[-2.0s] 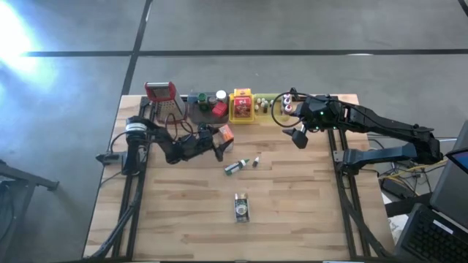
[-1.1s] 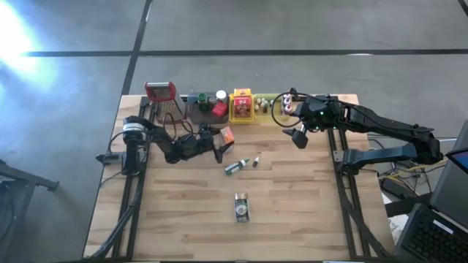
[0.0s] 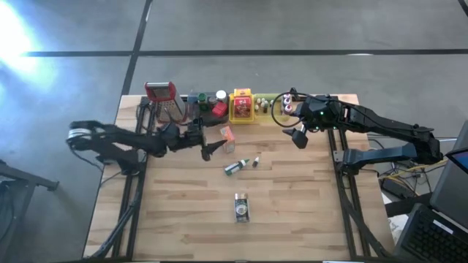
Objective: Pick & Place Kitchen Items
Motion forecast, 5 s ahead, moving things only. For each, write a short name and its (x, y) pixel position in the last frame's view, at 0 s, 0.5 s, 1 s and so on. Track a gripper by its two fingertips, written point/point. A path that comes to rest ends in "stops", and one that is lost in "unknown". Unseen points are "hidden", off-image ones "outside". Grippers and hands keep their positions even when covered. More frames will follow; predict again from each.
robot's left gripper: (224, 122)/(228, 140) (216, 132)/(216, 151) (221, 135)/(215, 153) (226, 134)/(215, 149) (229, 132)/(216, 145) (229, 128)/(216, 139) (231, 128)/(218, 138) (230, 129)/(217, 139) (229, 131)/(219, 139) (228, 132)/(220, 140) (232, 129)/(228, 136)
robot's right gripper: (283, 131)/(289, 116) (277, 123)/(284, 108) stops

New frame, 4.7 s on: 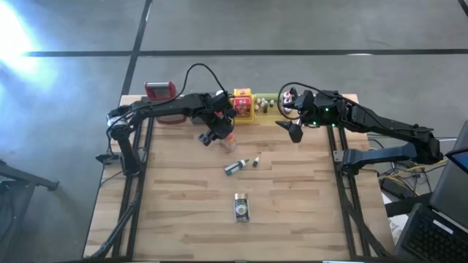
orange box: (229, 140) (236, 133) (243, 120) (242, 119) (242, 117) stops
robot's left gripper: (228, 132)/(222, 139) (235, 126)/(232, 134) (242, 110)/(240, 118) (240, 109)/(239, 118) (240, 115)/(240, 124) (239, 103)/(238, 112) (239, 104)/(238, 112) (241, 107)/(240, 115) (242, 107)/(241, 117) (240, 101)/(239, 116) (241, 97)/(240, 113)

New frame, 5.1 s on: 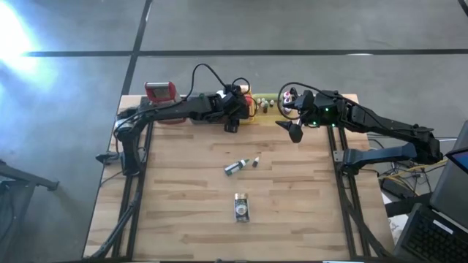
robot's left gripper: (240, 98)/(239, 114) (241, 116)/(242, 132) (244, 152)/(235, 166) (246, 172)/(232, 183) (246, 187)/(230, 196) (249, 186)/(235, 194) (249, 184)/(236, 192) (247, 185)/(234, 193) (245, 194)/(232, 201) (247, 197)/(233, 203) (252, 193)/(238, 200)

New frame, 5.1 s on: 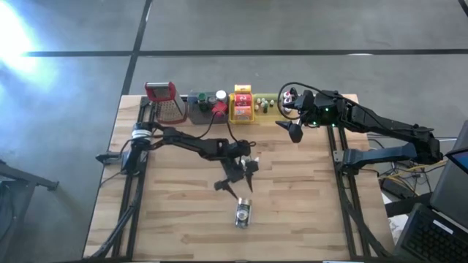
spice jar with gold lid: (244, 213) (242, 213) (241, 213) (242, 213) (242, 213) (241, 213) (241, 213) (243, 214) (250, 219) (254, 223) (253, 221)
robot's left gripper: (252, 192)/(238, 199) (255, 190)/(241, 198) (253, 188)/(237, 194) (259, 194)/(243, 196) (252, 203)/(236, 204) (250, 202)/(234, 204) (251, 202)/(235, 204) (252, 203)/(236, 204) (260, 200)/(245, 205) (259, 191)/(246, 198) (242, 155)/(241, 172)

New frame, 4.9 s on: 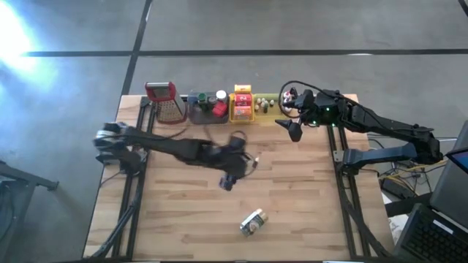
spice jar with gold lid: (254, 222) (250, 218) (250, 219) (251, 220) (250, 219) (250, 219) (251, 220) (253, 221) (254, 219) (249, 211) (245, 196)
robot's left gripper: (251, 160)/(246, 176) (211, 152)/(218, 168) (209, 166)/(215, 181) (219, 179)/(226, 193) (240, 203)/(248, 217) (242, 201)/(251, 214) (247, 207)/(256, 219) (253, 211)/(260, 224) (254, 211)/(260, 225) (254, 203)/(258, 217) (247, 183)/(254, 199)
robot's right gripper: (276, 121)/(282, 106) (268, 137)/(270, 119) (270, 186)/(264, 166) (272, 211)/(266, 193) (281, 198)/(278, 178) (288, 187)/(285, 167) (290, 183)/(287, 163) (290, 183)/(287, 163) (289, 182)/(287, 164) (289, 181)/(287, 166) (288, 182)/(286, 169)

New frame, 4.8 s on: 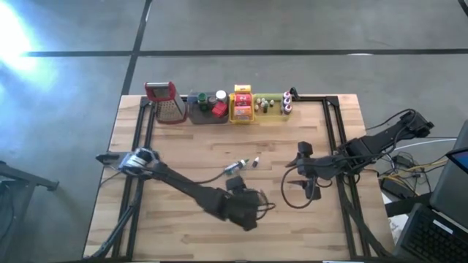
spice jar with gold lid: (245, 202) (245, 189) (244, 176) (246, 174) (246, 175) (247, 176) (248, 178) (251, 182) (253, 186) (255, 189) (252, 186)
robot's left gripper: (253, 192)/(258, 207) (246, 174)/(252, 191) (246, 165)/(250, 183) (250, 164)/(253, 183) (250, 165)/(253, 183) (251, 166)/(253, 186) (250, 167)/(251, 189) (238, 163)/(240, 185) (250, 167)/(251, 189) (257, 178)/(255, 199) (256, 180)/(254, 201)
robot's right gripper: (288, 182)/(287, 168) (276, 189)/(274, 173) (256, 187)/(257, 166) (245, 189)/(245, 166) (239, 189)/(240, 166) (239, 185)/(240, 169) (242, 186)/(243, 170) (253, 191)/(253, 177) (256, 195)/(255, 181) stops

